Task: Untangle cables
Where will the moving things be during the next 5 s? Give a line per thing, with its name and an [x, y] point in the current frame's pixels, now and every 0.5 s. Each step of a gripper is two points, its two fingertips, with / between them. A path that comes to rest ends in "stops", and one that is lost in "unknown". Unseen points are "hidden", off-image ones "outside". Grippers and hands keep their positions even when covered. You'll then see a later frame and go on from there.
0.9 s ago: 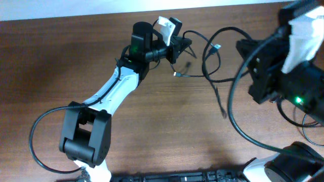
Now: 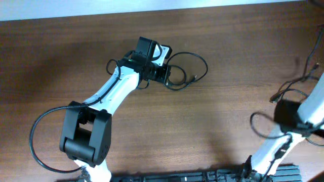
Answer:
short black cable: [184, 72] [184, 72] [168, 67] [156, 63] [201, 34] [280, 26] [310, 41] [309, 47] stops
long black cable: [305, 71] [284, 66] [276, 70] [276, 70] [276, 70] [276, 70] [276, 67] stops
robot's left gripper: [170, 74]/[170, 74] [170, 74]/[170, 74] [164, 52]/[164, 52] [137, 45]/[137, 45] [122, 35]/[150, 49] stops
robot's right gripper: outside [302, 31]/[321, 48] [207, 20]/[224, 13] [157, 41]/[162, 30] [174, 18]/[174, 18] outside outside [322, 15]/outside [293, 69]/[321, 79] [238, 80]/[254, 80] [220, 75]/[242, 73]

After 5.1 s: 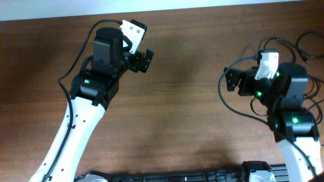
robot's left gripper: [122, 35]/[150, 48] [122, 35]/[150, 48] [122, 35]/[150, 48] [122, 35]/[150, 48] [122, 35]/[150, 48] [103, 66]/[132, 76] [93, 99]/[122, 103] [89, 107]/[117, 108] [81, 109]/[109, 107] stops
robot's right gripper: [226, 69]/[251, 69] [232, 96]/[257, 97] [236, 97]/[264, 97] stops

